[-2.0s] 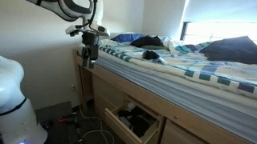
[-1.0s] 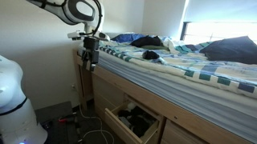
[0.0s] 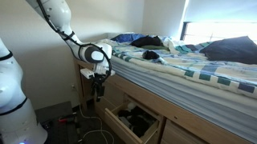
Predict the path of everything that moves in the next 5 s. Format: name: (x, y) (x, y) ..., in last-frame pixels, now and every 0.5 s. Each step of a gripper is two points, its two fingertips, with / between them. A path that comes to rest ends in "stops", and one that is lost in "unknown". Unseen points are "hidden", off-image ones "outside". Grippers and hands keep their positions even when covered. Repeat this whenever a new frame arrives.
gripper: (98, 101)/(93, 95) (96, 110)/(93, 103) (101, 108)/(98, 102) (112, 112)/(109, 105) (116, 119)/(113, 111) (117, 118)/(114, 111) (122, 119)/(119, 111) (124, 123)/(120, 114) (127, 124)/(123, 116) (129, 123)/(125, 115) (130, 122)/(126, 114)

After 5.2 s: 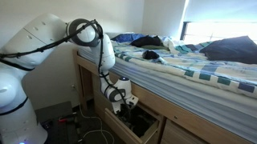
black sock bundle: (137, 122) (137, 122) (137, 122) (137, 122) (137, 122) (137, 122) (136, 122) (135, 121) (133, 118) (130, 115) (129, 114)
gripper: (130, 122)/(126, 114) (129, 122)/(126, 114) (129, 123)/(126, 115) (130, 125)/(127, 116) (131, 124)/(129, 120) (131, 123)/(131, 122) (130, 125)/(129, 124) (129, 124)/(129, 123) (127, 120)/(126, 119) (123, 115)/(122, 114) (121, 114)/(121, 113)

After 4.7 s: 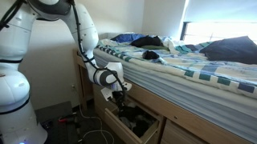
black sock bundle: (129, 114) (128, 113) (128, 110) (125, 95) (126, 85) (129, 79) (129, 77) (131, 65) (136, 53) (142, 48) (145, 49)
gripper: (122, 113)/(121, 112) (121, 114)/(121, 113) (122, 110)/(122, 109) (120, 95)/(119, 95) (120, 87)/(119, 86) (122, 80)/(122, 79) (122, 78)/(122, 78) (122, 69)/(122, 69) (129, 55)/(129, 54) (139, 51)/(138, 50) (141, 52)/(141, 51)

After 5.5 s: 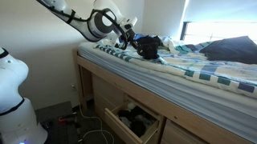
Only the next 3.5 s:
black sock bundle: (147, 49) (155, 53) (159, 53) (160, 54) stops
gripper: (143, 54)/(143, 53) (151, 58)/(150, 57) (156, 59)/(156, 58) (157, 60)/(153, 57) (153, 51)/(147, 46) (141, 46)/(134, 42) (129, 50)/(123, 47) (122, 55)/(117, 51)

